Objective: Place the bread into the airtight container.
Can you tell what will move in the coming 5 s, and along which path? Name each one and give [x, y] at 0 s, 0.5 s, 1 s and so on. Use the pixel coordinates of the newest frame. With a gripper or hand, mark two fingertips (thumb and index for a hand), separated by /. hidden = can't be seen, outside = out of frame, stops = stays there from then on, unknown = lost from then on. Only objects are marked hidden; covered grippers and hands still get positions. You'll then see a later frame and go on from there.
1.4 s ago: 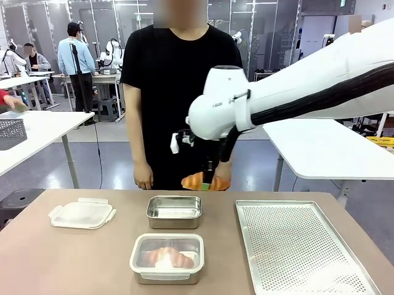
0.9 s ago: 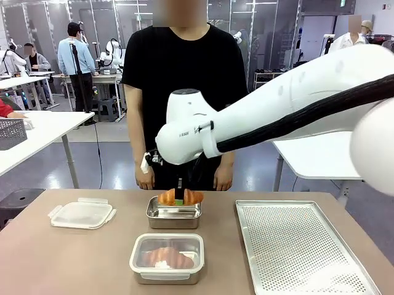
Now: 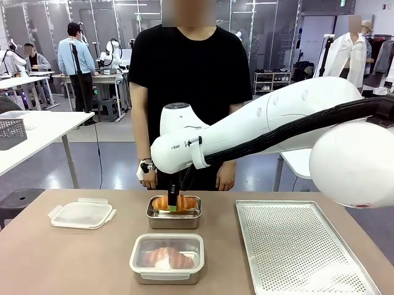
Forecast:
golden croissant: [175, 203] [173, 211] stops
clear plastic lid with white rim: [82, 214] [82, 214] [82, 214] [82, 214] [82, 214] [82, 214] [82, 214] [98, 202] [160, 185] [173, 192] [174, 205]
hand on the left: [156, 184]/[154, 189] [159, 183]/[156, 187] [162, 183]/[159, 187] [164, 183]/[161, 187] [158, 182]/[155, 187] [115, 178]/[109, 182] [99, 191]/[92, 198] [105, 180]/[101, 183] [139, 180]/[134, 189] [158, 184]/[155, 200] [174, 190]/[172, 213]
hand on the right: [217, 187]/[220, 191] [219, 187]/[222, 191] [221, 187]/[225, 191] [224, 186]/[227, 191] [228, 186]/[231, 191] [232, 186]/[235, 191] [219, 186]/[222, 190] [174, 174]/[174, 183] [192, 178]/[197, 185] [189, 183]/[188, 196] [180, 189]/[172, 208]
robot's right gripper: [175, 195]/[172, 211] [175, 194]/[171, 211] [175, 194]/[172, 211] [175, 194]/[172, 211] [175, 194]/[172, 211] [197, 175]/[192, 190] [253, 147]/[243, 161] [327, 116]/[307, 129] [381, 72]/[353, 85] outside/[384, 47] outside/[382, 49]

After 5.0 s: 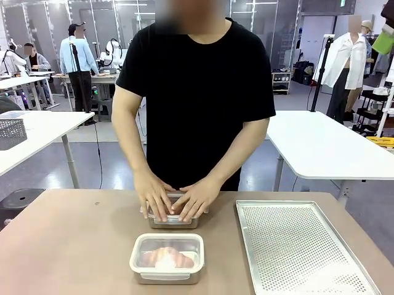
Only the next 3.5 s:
hand on the left: [174, 190]/[172, 213] [169, 196]/[167, 218] [165, 202]/[161, 222] [159, 205]/[155, 222] [151, 192]/[148, 202] [139, 185]/[135, 189] [145, 189]/[142, 194] [155, 184]/[150, 189]
hand on the right: [180, 189]/[172, 208] [183, 199]/[177, 214] [185, 208]/[181, 220] [191, 210]/[188, 219] [209, 184]/[208, 190] [220, 161]/[221, 167] [220, 183]/[223, 188] [212, 187]/[215, 192]

